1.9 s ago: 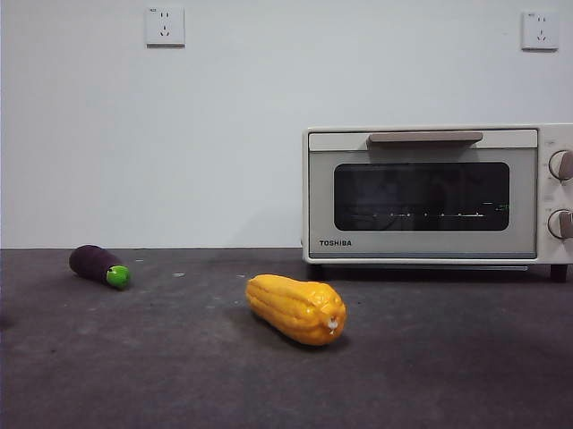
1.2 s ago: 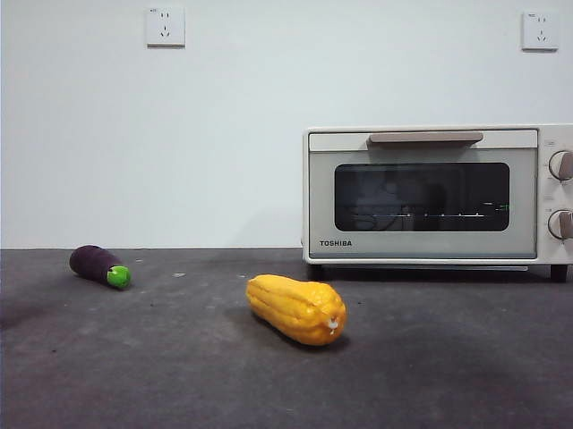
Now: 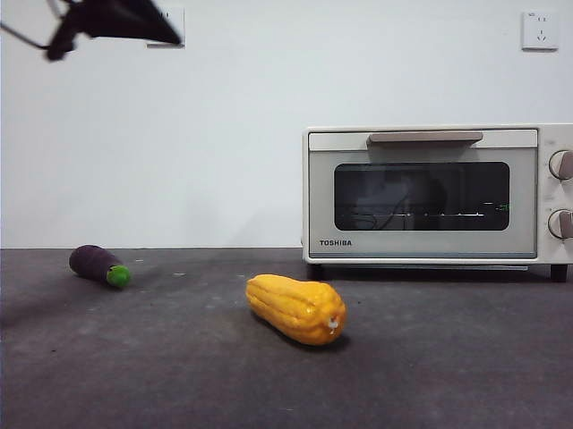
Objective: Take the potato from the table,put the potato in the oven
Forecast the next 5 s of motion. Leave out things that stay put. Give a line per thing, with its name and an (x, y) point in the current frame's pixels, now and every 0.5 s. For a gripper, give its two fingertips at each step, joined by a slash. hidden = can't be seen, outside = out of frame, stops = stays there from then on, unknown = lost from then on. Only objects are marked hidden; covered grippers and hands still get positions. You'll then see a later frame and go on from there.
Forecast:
oven door with glass window: (423, 194) (423, 194) (423, 194) (423, 194) (423, 194) (423, 194) (423, 194) (423, 194) (426, 194) (430, 195) (435, 205)
left gripper: (178, 43)/(181, 39) (289, 5)/(292, 2) (361, 41)/(363, 38) (398, 91)/(400, 87) (399, 117)/(403, 114) (396, 131)/(400, 127) (405, 133)/(408, 130) (406, 133)/(410, 130) (429, 137)/(433, 132) (436, 145)/(440, 141) (459, 174)/(465, 169)

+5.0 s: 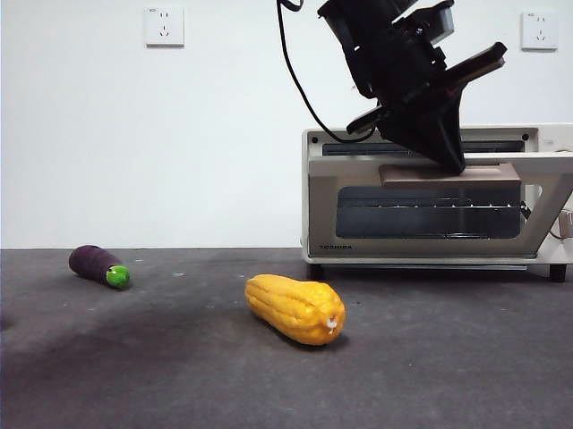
oven door with glass window: (435, 205) (436, 208) (439, 220) (441, 236) (443, 261) (443, 266) stops
left gripper: (459, 173)/(465, 169) (459, 181)/(466, 177) (463, 215)/(469, 211) (467, 243)/(473, 239) (480, 252)/(486, 249) (474, 174)/(481, 171) outside outside outside outside outside

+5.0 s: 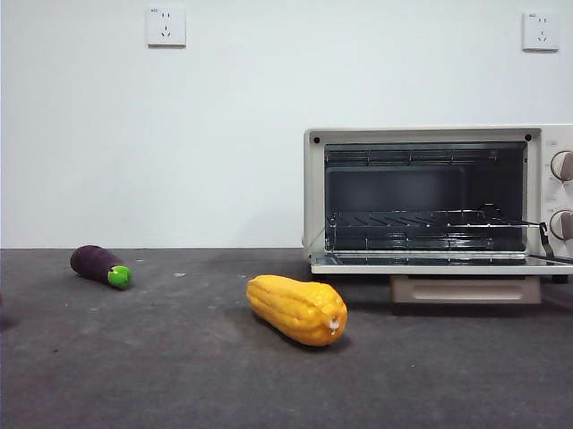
brown potato: hidden hidden hidden hidden hidden (16, 178) hidden hidden hidden hidden (521, 78)
right gripper: outside (0, 3)/(64, 20) (0, 160)/(22, 189) (0, 251)/(1, 268) (0, 267)/(17, 279) (0, 193)/(41, 206) outside outside outside outside (479, 110)/(564, 97)

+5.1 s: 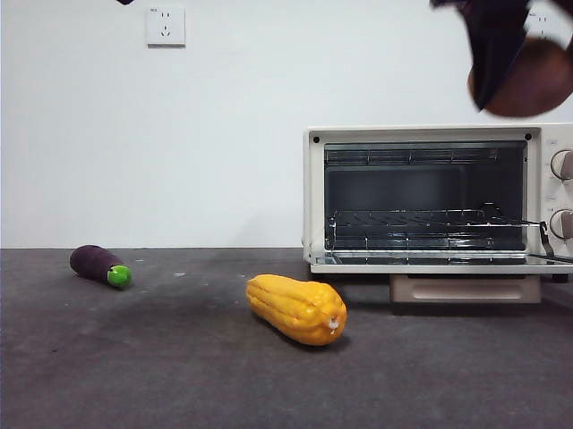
brown potato: (521, 78) (468, 183) (428, 198) (423, 198) (421, 198) (421, 198) (421, 198) (421, 198) (421, 198) (421, 194) (416, 188)
oven door with glass window: (443, 266) (443, 266) (443, 266) (443, 266) (443, 266) (443, 266) (443, 266) (443, 266) (444, 263) (444, 248) (439, 210)
left gripper: outside outside outside outside outside (260, 119)/(264, 114) (263, 204)/(266, 199) (283, 251)/(287, 246) (303, 270)/(307, 265) (323, 271)/(326, 265) (334, 236)/(336, 231)
right gripper: (479, 110)/(564, 97) (437, 200)/(500, 198) (399, 210)/(455, 208) (393, 210)/(450, 209) (424, 163)/(500, 167) outside outside outside outside outside outside

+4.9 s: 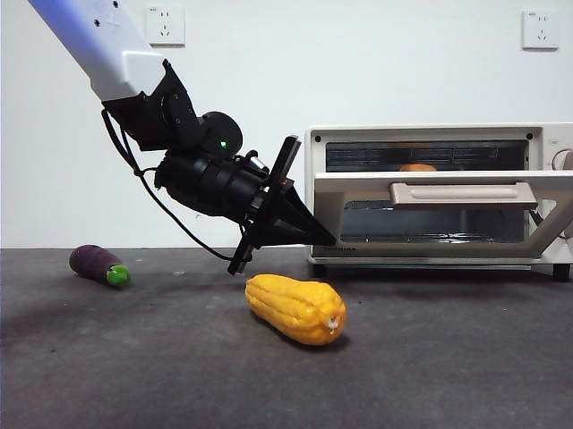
brown potato: (418, 187) (409, 193) stops
oven door with glass window: (441, 214) (428, 198) (425, 194) stops
left gripper: (333, 245)/(336, 240) (337, 200)/(339, 196) (340, 154)/(341, 150) (305, 34)/(307, 29) outside outside outside outside outside outside outside

